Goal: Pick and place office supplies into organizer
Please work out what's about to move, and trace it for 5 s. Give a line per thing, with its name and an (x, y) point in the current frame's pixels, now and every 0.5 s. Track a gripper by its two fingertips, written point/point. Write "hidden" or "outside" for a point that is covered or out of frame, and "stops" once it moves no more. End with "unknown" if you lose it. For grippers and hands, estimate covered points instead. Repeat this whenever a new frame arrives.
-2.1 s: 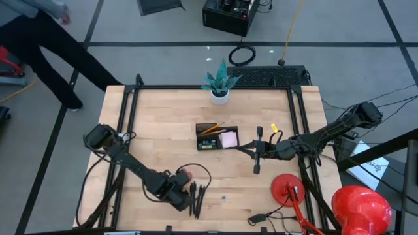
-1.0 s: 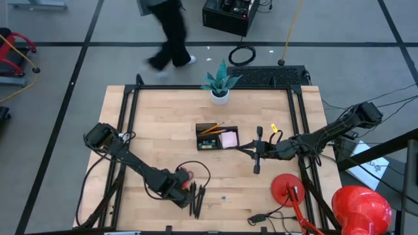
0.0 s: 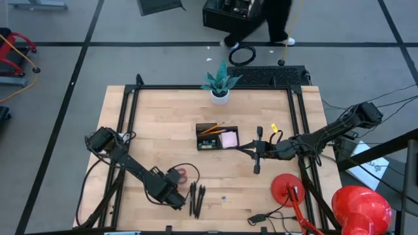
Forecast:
red-handled scissors: (169, 181) (168, 181) (167, 181) (167, 181) (167, 181) (167, 180) (171, 175) (177, 169) (190, 157) (202, 136) (210, 122)
robot's left gripper: (162, 179)/(169, 188) (163, 175)/(168, 185) (169, 174)/(173, 185) (168, 175)/(171, 186) (167, 174)/(170, 185) (169, 175)/(170, 181) (171, 174)/(172, 179) (176, 167)/(178, 172) (194, 156)/(195, 161) (205, 127)/(207, 133) (214, 118)/(216, 123)

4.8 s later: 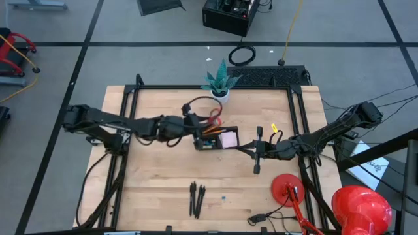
robot's left gripper: (210, 119)/(212, 124) (214, 118)/(216, 123) (213, 119)/(215, 124) (208, 121)/(210, 125) (207, 121)/(209, 125) (207, 123)/(208, 128) (207, 125)/(209, 129) (208, 123)/(211, 130) (200, 122)/(203, 132) (174, 166)/(174, 166) (183, 186)/(183, 187)

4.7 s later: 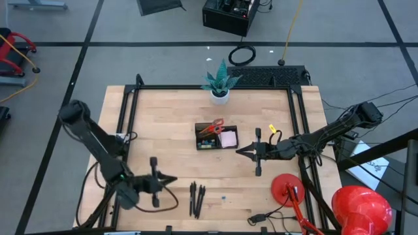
robot's left gripper: (177, 179)/(177, 179) (186, 182)/(186, 182) (172, 207)/(172, 207) (176, 204)/(174, 205) (179, 201)/(176, 204) (185, 191)/(185, 192) (191, 181)/(191, 181) (190, 195)/(190, 195) (199, 210)/(199, 212) (189, 198)/(196, 204) (189, 193)/(196, 197)
robot's right gripper: (236, 151)/(236, 151) (236, 151)/(236, 150) (236, 151)/(236, 150) (236, 151)/(236, 150) (236, 151)/(236, 151) (234, 161)/(234, 161) (223, 178)/(223, 178) (228, 155)/(228, 155) (233, 156)/(233, 155) (236, 157)/(236, 157) (236, 157)/(236, 157)

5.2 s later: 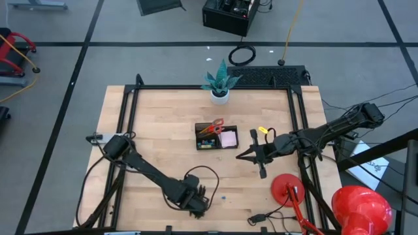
black pen: hidden hidden hidden hidden (204, 188) (202, 177) (199, 160) (199, 143) (202, 126) (203, 121) (202, 125)
black pen: (201, 202) (208, 203) stops
robot's left gripper: (188, 194)/(196, 198) (185, 196)/(192, 200) (189, 195)/(191, 197) (197, 197)/(197, 198) (203, 195)/(203, 196) (200, 178)/(200, 179) (212, 161)/(212, 162) (200, 136)/(200, 136) (203, 115)/(203, 116) (211, 122)/(211, 123) (210, 126)/(210, 126)

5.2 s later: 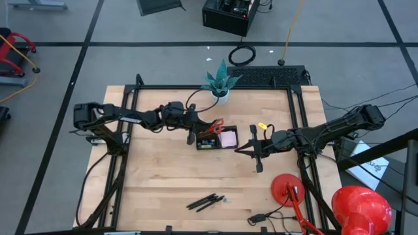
robot's left gripper: (209, 127)/(209, 127) (211, 128)/(211, 129) (209, 129)/(209, 130) (208, 130)/(208, 132) (209, 129)/(209, 133) (198, 128)/(197, 134) (186, 166)/(185, 172) (191, 188)/(191, 188) (192, 195)/(192, 195) (197, 202)/(197, 202) (202, 199)/(202, 202)

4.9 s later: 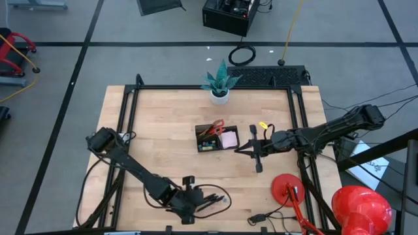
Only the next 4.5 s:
black pen: (201, 200) (201, 200) (201, 200) (201, 200) (199, 197) (200, 195) (206, 183) (204, 177) (201, 160) (199, 143)
robot's left gripper: (202, 201)/(202, 202) (206, 192)/(206, 199) (207, 193)/(207, 200) (204, 192)/(204, 199) (200, 191)/(200, 194) (204, 191)/(204, 192) (212, 181)/(212, 182) (210, 175)/(210, 176) (197, 157)/(197, 157) (193, 140)/(193, 141)

